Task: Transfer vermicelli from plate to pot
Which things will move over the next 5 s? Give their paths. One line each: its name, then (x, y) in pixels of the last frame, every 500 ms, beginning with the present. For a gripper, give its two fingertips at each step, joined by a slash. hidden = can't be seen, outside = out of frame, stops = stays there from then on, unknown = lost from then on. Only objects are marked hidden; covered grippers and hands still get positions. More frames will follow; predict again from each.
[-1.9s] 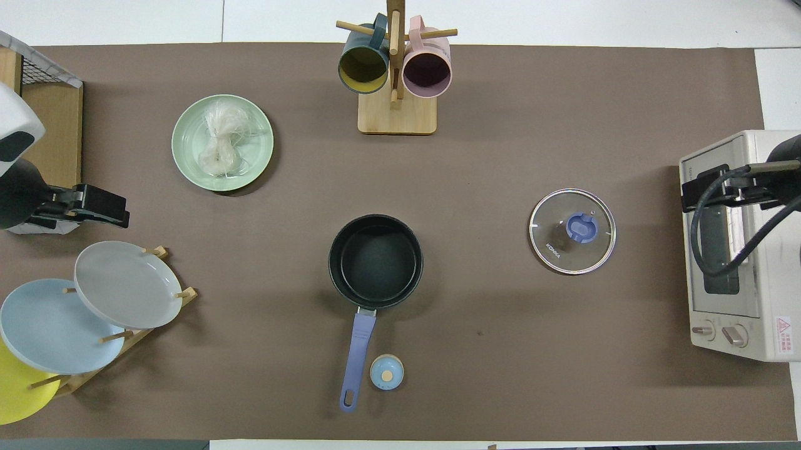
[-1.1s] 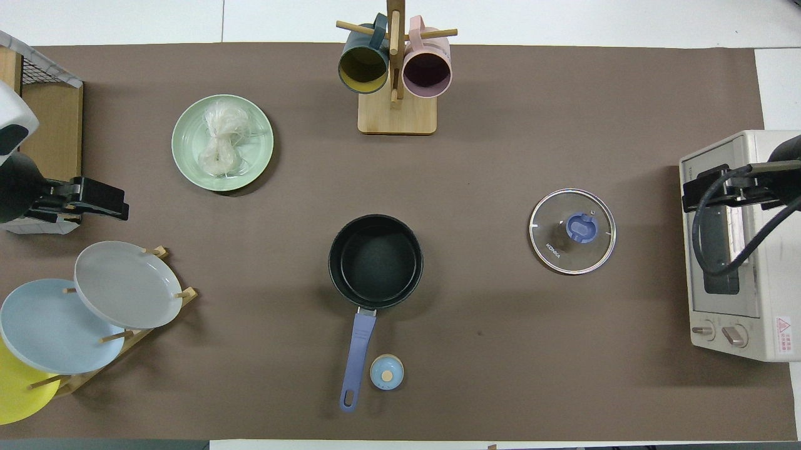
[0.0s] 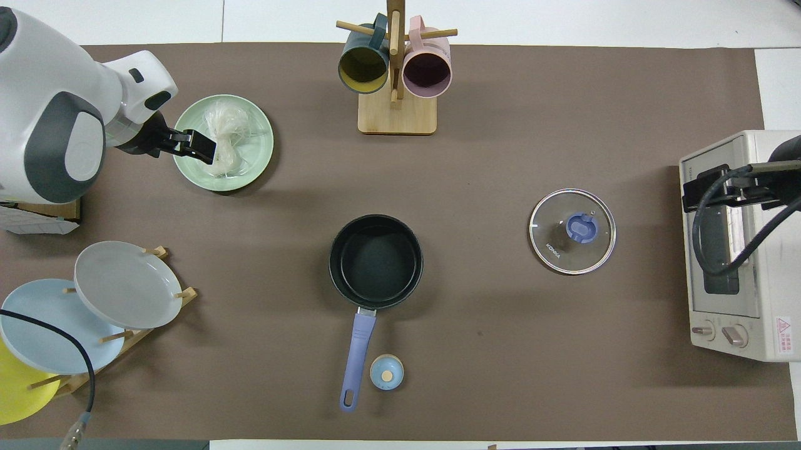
white vermicelli bundle: (223, 139) (223, 139) (223, 139) (222, 139) (218, 140) (211, 141) (310, 228) (371, 276) (377, 273) (376, 265) (376, 262)
glass lid with blue knob: (572, 231) (572, 231) (572, 231) (572, 231) (572, 231) (572, 231) (572, 231) (575, 218) (571, 214) (551, 219) (461, 240)
robot's left gripper: (212, 149)/(164, 143) (230, 135)/(187, 126) (234, 133)/(193, 122) (232, 137)/(205, 130) (221, 137)/(209, 134) (225, 146)/(210, 145) (323, 230)/(307, 229) (383, 279)/(369, 278) (384, 267)/(371, 267) (380, 248)/(345, 247) (255, 188)/(195, 190)
robot's right gripper: (766, 200)/(691, 202) (685, 191)/(624, 195) (620, 197)/(572, 201) (607, 216)/(561, 221) (604, 222)/(561, 228) (601, 223)/(562, 229) (595, 223)/(565, 229) (597, 208)/(566, 215) (612, 196)/(577, 204) (579, 205)/(542, 211) (471, 239)/(432, 241)

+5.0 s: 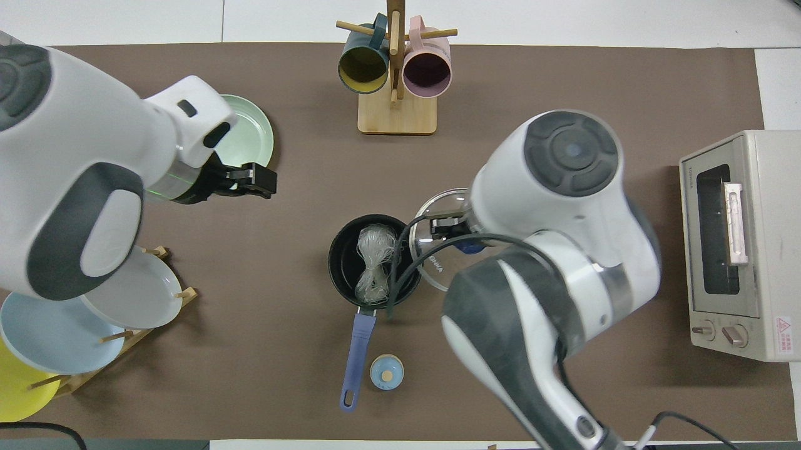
glass lid with blue knob: (461, 240) hidden hidden hidden hidden hidden hidden (374, 260) stops
robot's left gripper: (267, 189)/(209, 191) (184, 199)/(120, 203) (180, 206)/(114, 210) (159, 211)/(92, 217) (161, 211)/(94, 217) (159, 211)/(92, 217) stops
robot's right gripper: (483, 234)/(444, 236) (400, 266)/(363, 268) (397, 262)/(362, 265) (393, 260)/(358, 262) (394, 257)/(359, 259) (391, 255)/(357, 257) (393, 255)/(356, 257) (418, 234)/(367, 233) (563, 188)/(503, 190) (741, 202)/(667, 209) (774, 211)/(701, 214)

